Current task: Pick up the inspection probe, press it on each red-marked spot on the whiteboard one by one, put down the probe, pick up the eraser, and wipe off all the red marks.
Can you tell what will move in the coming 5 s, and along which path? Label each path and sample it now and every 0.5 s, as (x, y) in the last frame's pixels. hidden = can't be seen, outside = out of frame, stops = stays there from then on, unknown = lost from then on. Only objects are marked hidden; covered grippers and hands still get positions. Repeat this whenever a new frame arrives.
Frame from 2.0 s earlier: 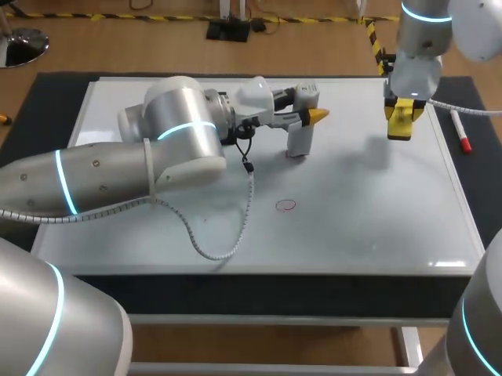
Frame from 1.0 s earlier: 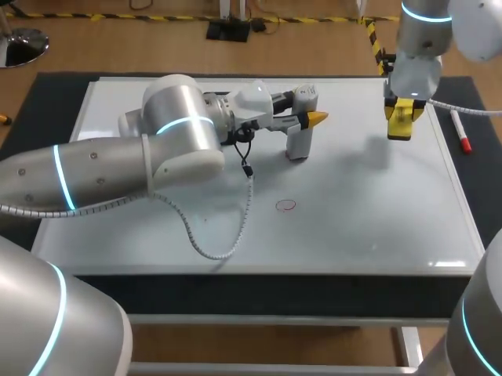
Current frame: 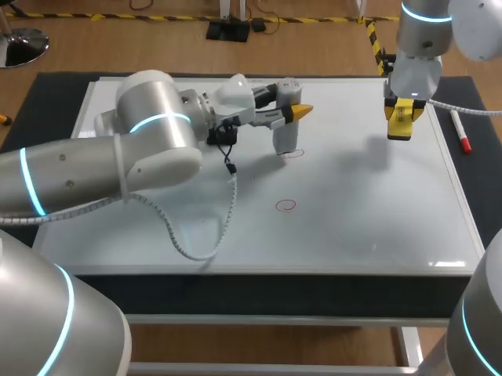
grey inspection probe: (287, 116) (253, 134) (209, 150) (177, 152) (165, 149) (152, 147) (145, 146) stops
yellow whiteboard eraser: (402, 118) (402, 118) (402, 118) (393, 119) (372, 119) (351, 120) (324, 126) (295, 138) (293, 145) (292, 151) (311, 149)
robot's left gripper: (298, 96) (266, 115) (220, 127) (177, 132) (153, 125) stops
robot's right gripper: (402, 116) (402, 116) (402, 116) (402, 116) (402, 116) (374, 116) (324, 122) (293, 137) (287, 145) (293, 149) (312, 147)

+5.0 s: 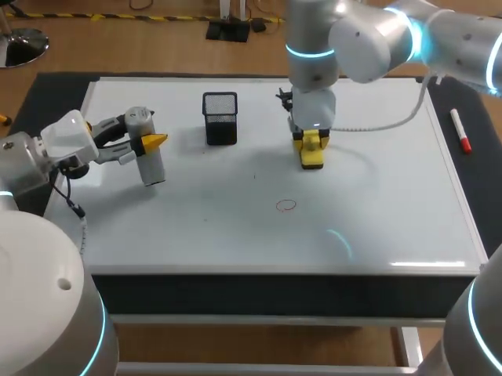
grey inspection probe: (145, 146) (145, 146) (145, 146) (145, 146) (146, 146) (196, 154) (247, 162) (287, 169) (290, 171) (291, 172) (250, 166)
yellow whiteboard eraser: (311, 149) (326, 143) (353, 122) (367, 117) stops
robot's left gripper: (152, 124) (152, 124) (152, 124) (152, 124) (153, 124) (216, 144) (267, 148) (301, 151) (305, 154) (305, 155) (278, 144)
robot's right gripper: (312, 147) (327, 141) (353, 120) (368, 115) stops

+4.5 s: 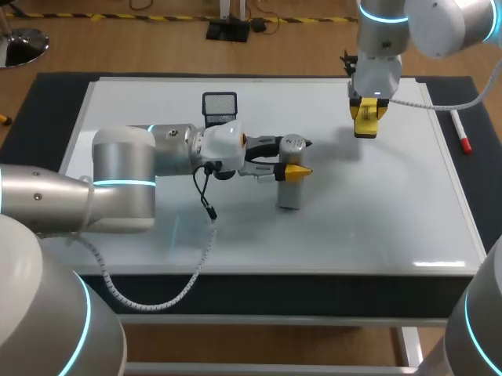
grey inspection probe: (291, 172) (250, 166) (209, 161) (176, 169) (169, 170) stops
yellow whiteboard eraser: (367, 117) (367, 117) (367, 117) (367, 117) (361, 118) (328, 133) (318, 138) (311, 157) (302, 174) (291, 190) (281, 205)
robot's left gripper: (305, 155) (278, 144) (220, 143) (181, 152) stops
robot's right gripper: (368, 115) (368, 115) (368, 115) (368, 115) (365, 115) (325, 129) (319, 135) (314, 149) (289, 183) (279, 201) (278, 206)

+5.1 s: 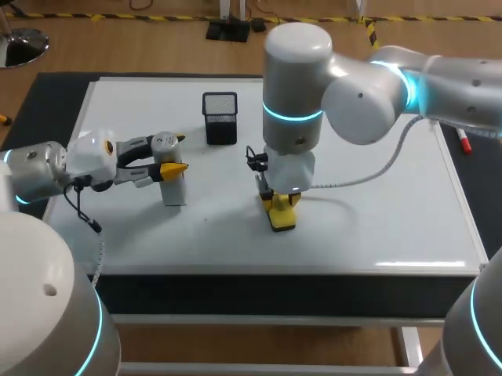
yellow whiteboard eraser: (279, 208) (301, 206) (322, 204) (321, 185) (319, 165) (317, 147) (314, 136) (311, 125) stops
robot's right gripper: (281, 206) (305, 204) (323, 201) (327, 180) (329, 180) (316, 141) (308, 117) (310, 115) (313, 119) (312, 119) (319, 108)

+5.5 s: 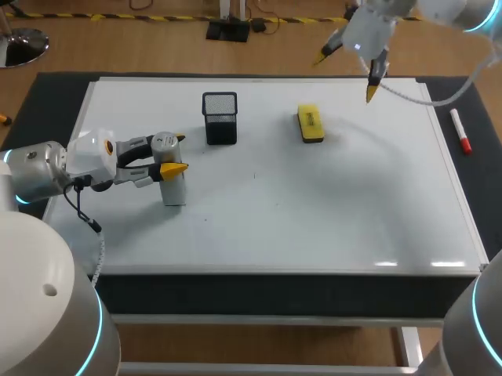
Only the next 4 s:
grey inspection probe: (169, 169) (170, 163) (171, 157) (172, 150) (180, 101) (195, 79) (212, 63) (219, 71) (222, 84)
robot's left gripper: (178, 149) (178, 149) (178, 149) (181, 133) (186, 79) (206, 50) (219, 41) (228, 47) (230, 62)
robot's right gripper: (341, 84) (359, 57) (365, 45) stops

